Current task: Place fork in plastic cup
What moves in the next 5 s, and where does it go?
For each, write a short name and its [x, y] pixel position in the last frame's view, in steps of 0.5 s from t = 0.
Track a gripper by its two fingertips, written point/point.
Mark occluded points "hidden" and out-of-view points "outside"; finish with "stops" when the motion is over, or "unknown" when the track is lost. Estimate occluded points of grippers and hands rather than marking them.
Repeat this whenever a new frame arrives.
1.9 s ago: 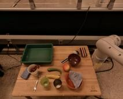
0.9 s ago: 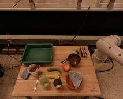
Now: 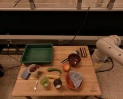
robot's right gripper: [94, 70]/[91, 59] [94, 70]/[91, 59] [89, 67]/[85, 56] [75, 64]/[70, 55] [64, 64]/[58, 56] [57, 66]/[49, 59] [53, 70]/[45, 63] [50, 72]/[42, 66] [48, 73]/[39, 67] [48, 73]/[39, 67] [47, 72]/[38, 67]

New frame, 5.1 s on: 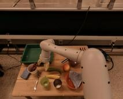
metal fork: [37, 81] [37, 81] [37, 81] [37, 81] [37, 81] [38, 81] [39, 81] [40, 80] [39, 78] stops
robot's right gripper: [46, 72]/[37, 66] [45, 72]/[36, 67] [44, 74]/[35, 69] [43, 74]/[35, 69] [43, 74]/[36, 70] [40, 72]/[40, 72] [41, 72]/[40, 72] [41, 72]/[40, 71] [40, 69]/[40, 69] [38, 66]/[37, 65] [36, 64]/[35, 64]

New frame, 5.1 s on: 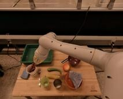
white paper cup: [32, 70] [32, 70] [32, 70] [29, 70] [28, 71] [27, 71] stops
bunch of red grapes: [32, 68] [32, 68] [32, 68] [29, 67] [29, 68] [28, 69] stops
blue sponge: [26, 74] [26, 74] [26, 74] [25, 74] [24, 74] [23, 74] stops
robot's right gripper: [36, 65]/[35, 64] [39, 69]/[32, 65] [43, 73]/[30, 68] [45, 74]/[33, 70] [45, 75]/[33, 71] [45, 77]/[33, 72] [44, 77]/[32, 73] [45, 77]/[33, 74] [42, 76]/[38, 75] [41, 76]/[39, 75] [43, 75]/[38, 74]

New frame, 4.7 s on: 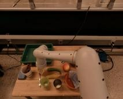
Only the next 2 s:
robot's right gripper: [41, 75]/[39, 74] [44, 75]/[37, 73] [45, 77]/[32, 73] [45, 77]/[32, 74] [45, 78]/[32, 75]

